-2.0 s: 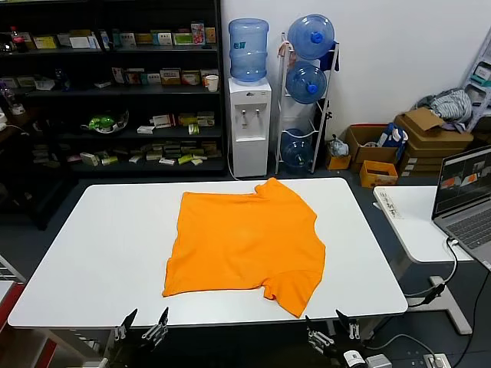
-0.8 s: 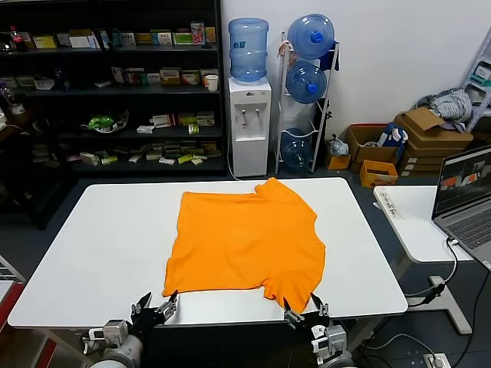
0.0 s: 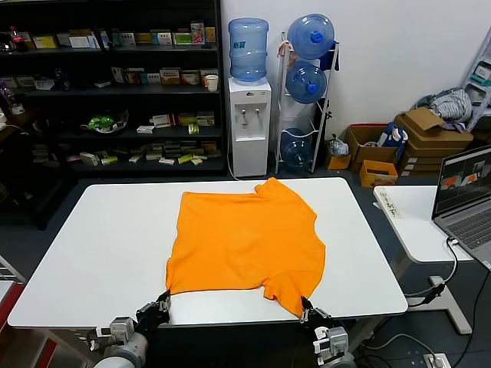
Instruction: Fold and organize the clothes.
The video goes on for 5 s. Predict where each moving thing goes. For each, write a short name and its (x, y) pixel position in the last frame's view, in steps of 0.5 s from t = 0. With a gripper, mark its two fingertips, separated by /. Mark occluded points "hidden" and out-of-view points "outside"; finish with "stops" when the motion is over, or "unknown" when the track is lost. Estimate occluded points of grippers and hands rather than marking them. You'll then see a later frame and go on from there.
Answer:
orange T-shirt: (249, 244) (252, 251) (252, 256) (252, 244) (252, 241) (252, 240) (252, 240) (252, 240) (252, 240) (253, 244) (254, 249)
robot's left gripper: (168, 287)/(170, 287) (162, 289)/(164, 289) (159, 296)/(161, 296) (164, 258)/(166, 258) (171, 245)/(173, 245) (162, 246)/(175, 244) (152, 266)/(179, 265) (155, 270)/(180, 269) (160, 268)/(182, 266) (170, 267)/(177, 267) (169, 267)/(171, 267)
robot's right gripper: (306, 297)/(303, 297) (317, 305)/(314, 306) (324, 298)/(321, 298) (320, 259)/(317, 259) (312, 242)/(309, 243) (320, 239)/(303, 241) (343, 261)/(316, 265) (340, 268)/(314, 272) (332, 271)/(311, 274) (326, 275)/(321, 275) (332, 278)/(330, 278)

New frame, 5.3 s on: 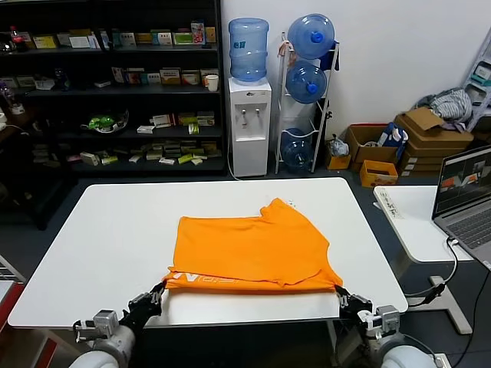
orange T-shirt: (254, 252) (255, 266) (255, 266) (255, 266) (255, 266) (255, 266) (255, 266) (255, 266) (255, 267) (253, 266) (253, 273)
robot's left gripper: (165, 274)/(167, 274) (155, 294)/(166, 293) (144, 252)/(169, 251) (152, 224)/(175, 223) (163, 219)/(185, 217) (168, 220)/(190, 219) (172, 227)/(188, 226) (183, 229)/(185, 229) (183, 227)/(184, 227) (175, 222)/(177, 222) (173, 234)/(174, 234)
robot's right gripper: (339, 286)/(337, 286) (351, 291)/(340, 292) (340, 227)/(315, 229) (315, 205)/(292, 208) (306, 212)/(285, 214) (301, 212)/(280, 215) (297, 215)/(279, 217) (290, 219)/(286, 219) (290, 216)/(288, 216) (295, 211)/(294, 211) (309, 230)/(307, 230)

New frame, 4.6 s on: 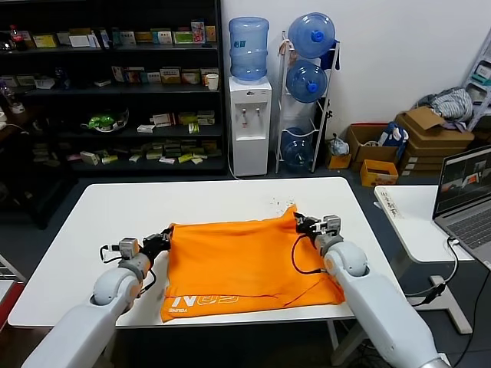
orange T-shirt: (253, 265) (252, 275) (255, 280) (256, 284) (256, 284) (256, 284) (256, 284) (250, 283) (209, 282) (159, 282) (162, 281)
robot's left gripper: (173, 223)/(175, 223) (173, 237)/(175, 237) (174, 251)/(177, 251) (167, 262)/(185, 264) (162, 275)/(188, 276) (164, 280)/(186, 280) (176, 285)/(182, 285) (179, 283)/(181, 283) (143, 272)/(145, 272) (66, 262)/(68, 262) (116, 258)/(118, 258)
robot's right gripper: (298, 213)/(296, 214) (311, 234)/(309, 234) (318, 250)/(314, 250) (333, 253)/(314, 256) (349, 255)/(320, 259) (351, 257)/(323, 260) (351, 257)/(323, 260) (350, 255)/(322, 259) (341, 249)/(313, 253) (329, 245)/(302, 249) (328, 249)/(301, 253)

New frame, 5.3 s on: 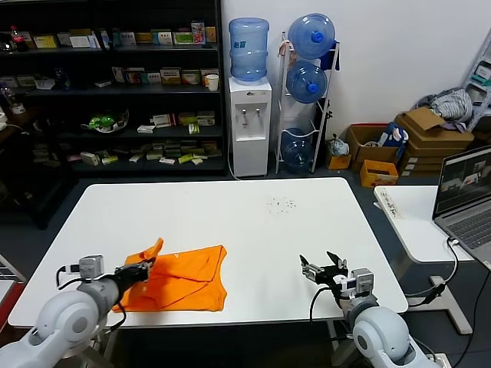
orange T-shirt: (174, 281) (183, 280) (182, 280) (180, 281) (180, 281) (180, 281) (180, 281) (180, 281) (171, 279) (130, 274) (91, 270)
robot's left gripper: (150, 257)/(152, 257) (186, 251)/(188, 251) (189, 249)/(203, 247) (142, 263)/(168, 260) (126, 275)/(151, 273) (126, 276)/(150, 275) (138, 275)/(151, 275) (145, 277)/(147, 277) (143, 261)/(144, 261) (107, 257)/(108, 257) (58, 244)/(60, 245)
robot's right gripper: (330, 253)/(303, 256) (328, 253)/(301, 256) (327, 254)/(299, 257) (325, 254)/(297, 258) (324, 256)/(297, 259) (325, 256)/(297, 260) (325, 256)/(298, 259) (324, 255)/(297, 258) (318, 254)/(292, 258) (312, 252)/(286, 255) (309, 251)/(282, 254)

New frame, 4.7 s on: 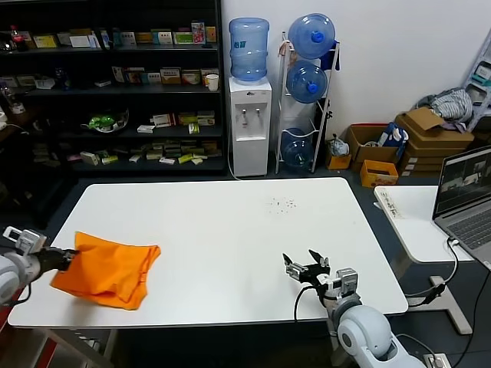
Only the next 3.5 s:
orange T-shirt: (107, 272) (97, 268) (159, 263) (210, 262) (220, 261) (226, 262) stops
robot's left gripper: (82, 250)/(84, 251) (73, 248)/(75, 248) (181, 244)/(183, 243) (238, 246)/(239, 246) (253, 245)/(255, 244) (235, 234)/(251, 232) (151, 239)/(176, 236) (120, 256)/(150, 258)
robot's right gripper: (312, 251)/(285, 254) (309, 252)/(283, 256) (314, 259)/(288, 260) (314, 259)/(287, 261) (314, 257)/(287, 259) (328, 243)/(301, 246) (357, 236)/(328, 240) (371, 243)/(341, 246)

